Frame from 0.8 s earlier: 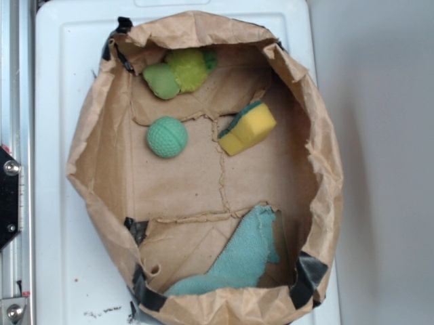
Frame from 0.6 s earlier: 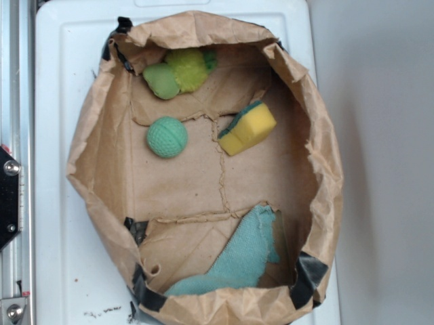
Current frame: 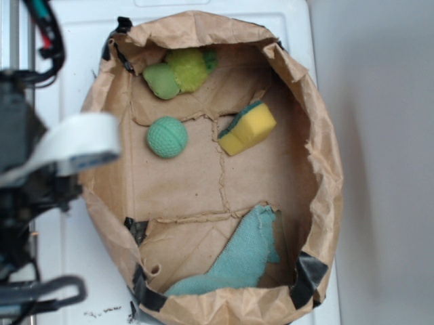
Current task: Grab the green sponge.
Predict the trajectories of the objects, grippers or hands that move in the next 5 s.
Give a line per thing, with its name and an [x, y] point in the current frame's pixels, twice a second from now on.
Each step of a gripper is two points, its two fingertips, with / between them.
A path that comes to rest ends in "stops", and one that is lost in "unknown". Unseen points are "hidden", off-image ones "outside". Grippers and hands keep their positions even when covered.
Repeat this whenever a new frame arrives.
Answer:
yellow and green sponge: [247, 128] [247, 128] hidden [247, 128] hidden hidden hidden hidden [252, 125] [252, 123] [251, 120]
robot's right gripper: [57, 152]/[55, 256] [155, 117]/[161, 202] [222, 112]/[229, 187] [243, 109]/[255, 181] [247, 114]/[259, 183] [247, 135]/[257, 197] [269, 137]/[283, 196] [271, 135]/[286, 194] [243, 117]/[259, 177] [247, 94]/[269, 153] [260, 93]/[285, 150]

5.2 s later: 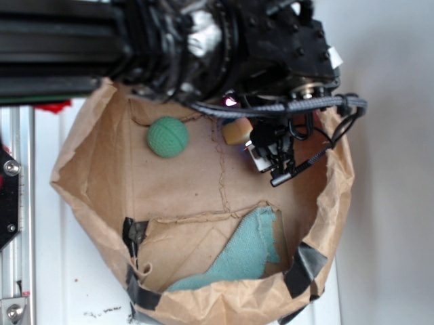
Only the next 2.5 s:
yellow and green sponge: [251, 119] [251, 120] [245, 119] [232, 118] [225, 124] [220, 129]
robot's right gripper: [264, 94]/[289, 151] [270, 104]/[288, 145] [270, 112]/[280, 135] [255, 115]/[261, 132] [245, 124]/[252, 143] [236, 123]/[243, 144]

